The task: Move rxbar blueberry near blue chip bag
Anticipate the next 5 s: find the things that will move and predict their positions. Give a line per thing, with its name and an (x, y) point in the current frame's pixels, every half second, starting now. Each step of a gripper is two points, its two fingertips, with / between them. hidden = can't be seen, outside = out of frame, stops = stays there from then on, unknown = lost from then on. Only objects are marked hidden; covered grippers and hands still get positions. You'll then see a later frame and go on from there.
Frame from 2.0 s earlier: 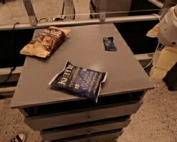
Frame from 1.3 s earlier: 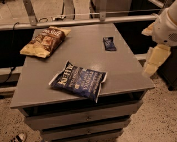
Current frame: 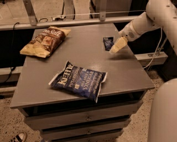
small dark blue RXBAR blueberry bar: (110, 44) (110, 44) (110, 44) (110, 44) (110, 43) (110, 42) (110, 40) (110, 39) (110, 39) (109, 39) (108, 39)
robot gripper with yellow fingers: (111, 53)/(115, 34) (107, 52)/(112, 37) (106, 50)/(111, 39) (106, 49)/(110, 40) (107, 48)/(110, 41) (107, 46)/(110, 41) (108, 45)/(110, 41) (109, 45)/(110, 41) (109, 44)/(110, 41) (107, 46)/(110, 39) (105, 47)/(110, 38)

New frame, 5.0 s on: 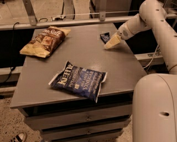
small dark blue RXBAR blueberry bar: (108, 39) (108, 39) (108, 39) (108, 39) (108, 39) (108, 38) (108, 36) (109, 36) (109, 43) (108, 53) (107, 58)
robot gripper with yellow fingers: (105, 47)/(110, 38) (105, 45)/(111, 32) (105, 45)/(111, 32) (105, 46)/(111, 35) (106, 45)/(110, 38) (107, 43)/(109, 39) (108, 40)/(109, 36) (110, 39)/(111, 35) (112, 47)/(112, 41) (113, 56)/(113, 49) (113, 61)/(112, 54)

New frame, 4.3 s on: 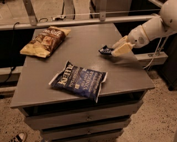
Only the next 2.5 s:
small dark blue RXBAR blueberry bar: (108, 51) (108, 56) (107, 61) (106, 64) (107, 67) (107, 67)
robot gripper with yellow fingers: (113, 54)/(113, 47) (113, 60)/(112, 52) (112, 65)/(111, 57) (112, 69)/(110, 61) (113, 71)/(109, 62) (120, 69)/(113, 50)

